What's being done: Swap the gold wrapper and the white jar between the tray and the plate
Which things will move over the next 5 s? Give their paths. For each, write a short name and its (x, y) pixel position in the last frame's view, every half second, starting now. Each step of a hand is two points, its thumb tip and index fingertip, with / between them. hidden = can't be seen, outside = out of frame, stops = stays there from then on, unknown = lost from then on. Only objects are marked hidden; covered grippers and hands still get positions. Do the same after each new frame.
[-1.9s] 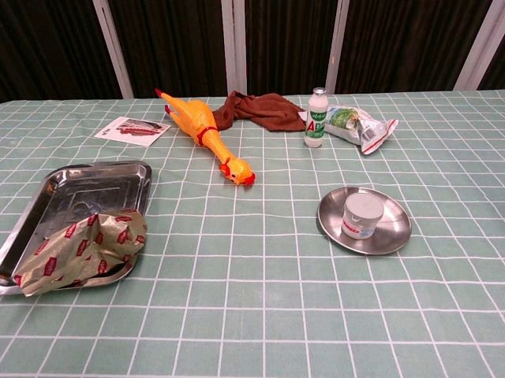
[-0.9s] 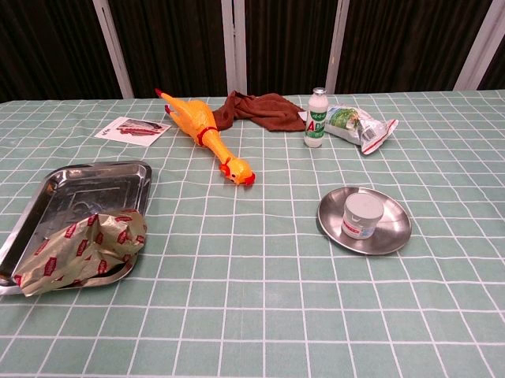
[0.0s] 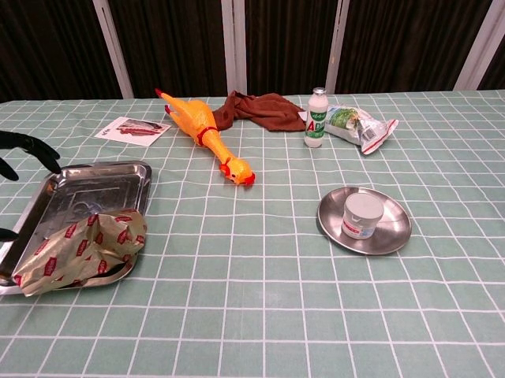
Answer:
gold wrapper with red logos: (82, 251) (82, 251) (69, 253) (81, 183) (131, 137) (203, 141) (218, 172) (220, 191) stops
orange rubber chicken: (205, 135) (205, 135) (205, 135) (205, 135) (205, 135) (205, 135) (198, 139) (187, 143) stops
left robot hand: (17, 235)/(59, 172) (78, 280)/(106, 212) (84, 251)/(101, 215) (93, 180)/(104, 140) (140, 132)/(149, 93) (208, 137)/(218, 105) (224, 151)/(239, 115) (167, 114)/(158, 70) (30, 71)/(0, 33) outside outside

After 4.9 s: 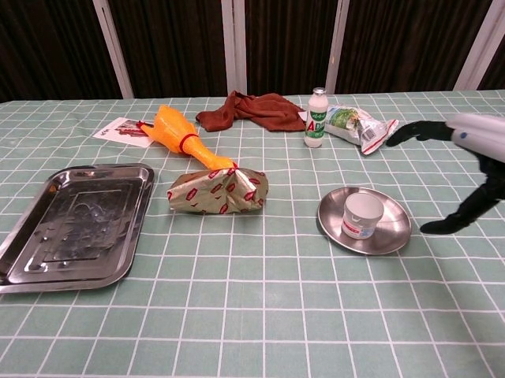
small white jar: (361, 216) (361, 216) (362, 216) (362, 217) (361, 217) (343, 215) (295, 233) (244, 256) (226, 261) stops
right robot hand: (421, 229)/(387, 144) (393, 238)/(365, 169) (367, 241)/(348, 188) (353, 230)/(345, 194) (352, 228)/(346, 198) (334, 229)/(327, 196) (284, 252)/(276, 213) (238, 275)/(228, 232) (228, 283)/(208, 220) (233, 235)/(218, 170) (225, 205)/(218, 141)

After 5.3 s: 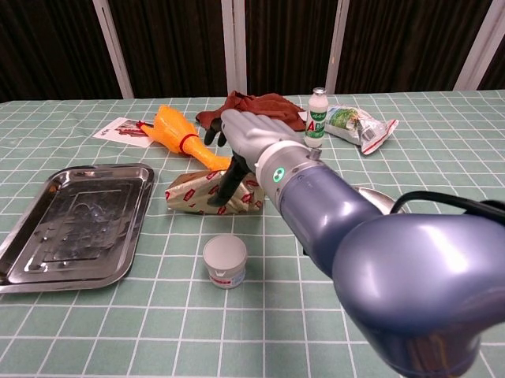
gold wrapper with red logos: (216, 192) (216, 195) (219, 199) (243, 148) (353, 151) (368, 187) (359, 208) stops
left robot hand: outside outside outside outside outside outside outside outside outside (114, 209)/(170, 155) (182, 275)/(236, 219)
right robot hand: (209, 202)/(207, 143) (211, 226)/(212, 174) (215, 205)/(221, 176) (239, 154)/(245, 122) (347, 156)/(352, 124) (371, 191)/(368, 158) (361, 219)/(345, 159) (398, 188)/(381, 102) outside outside outside

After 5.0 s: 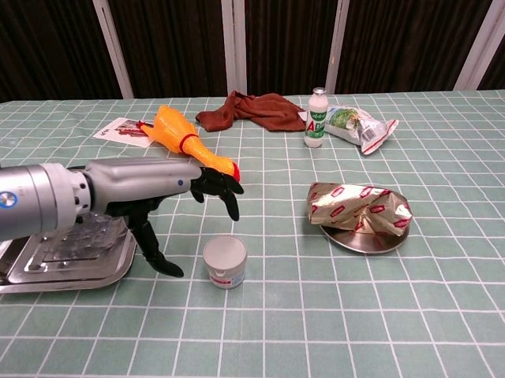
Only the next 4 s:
small white jar: (226, 261) (226, 261) (222, 263) (210, 258) (159, 215) (69, 162) (48, 207) (54, 223) (54, 223)
left robot hand: (182, 275)/(236, 219) (215, 290)/(262, 239) (217, 287)/(251, 252) (210, 276)/(235, 248) (161, 232)/(183, 206) (72, 178)/(94, 153) (45, 216)/(68, 189) (31, 213)/(67, 172) outside

